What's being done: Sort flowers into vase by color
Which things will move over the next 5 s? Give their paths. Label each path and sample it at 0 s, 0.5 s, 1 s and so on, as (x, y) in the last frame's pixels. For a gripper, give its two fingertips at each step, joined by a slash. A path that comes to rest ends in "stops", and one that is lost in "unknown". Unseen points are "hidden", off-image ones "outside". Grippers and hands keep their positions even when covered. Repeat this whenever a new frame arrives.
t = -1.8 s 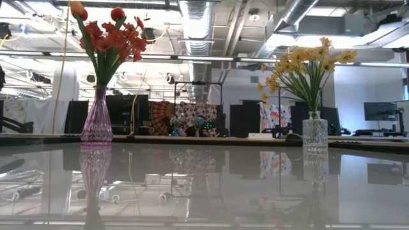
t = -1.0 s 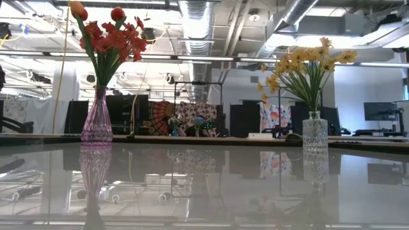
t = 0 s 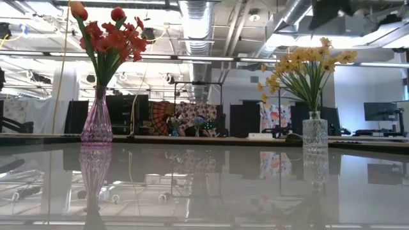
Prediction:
white tulip: hidden hidden (314, 63) (311, 68) (310, 71) (310, 66) (310, 62) (310, 61) (310, 60) (310, 62) (310, 64)
robot's right gripper: (310, 28)/(311, 28) (312, 58)/(312, 58) (313, 76)/(313, 76) (312, 84)/(313, 84) (307, 87)/(314, 89) (310, 71)/(324, 75) (319, 86)/(332, 87) (316, 58)/(329, 59) outside/(308, 6) (291, 14)/(291, 14) outside

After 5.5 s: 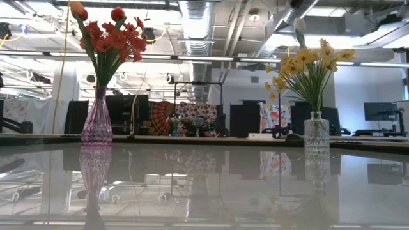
white tulip: (309, 67) (309, 67) (308, 72) (307, 78) stops
pink glass vase with red flowers: (104, 74) (104, 74) (98, 75) (91, 75) (94, 75) (98, 74) stops
robot's left gripper: outside (172, 16)/(175, 4) (156, 60)/(159, 54) (123, 65)/(124, 58) (117, 84)/(118, 77) (109, 98)/(112, 96) (113, 92)/(116, 87) (112, 81)/(112, 72) stops
robot's right gripper: outside (279, 28)/(279, 28) (282, 55)/(281, 56) (290, 55)/(290, 56) (294, 80)/(294, 80) (297, 87)/(297, 87) (298, 87)/(297, 88) (300, 89)/(300, 91) stops

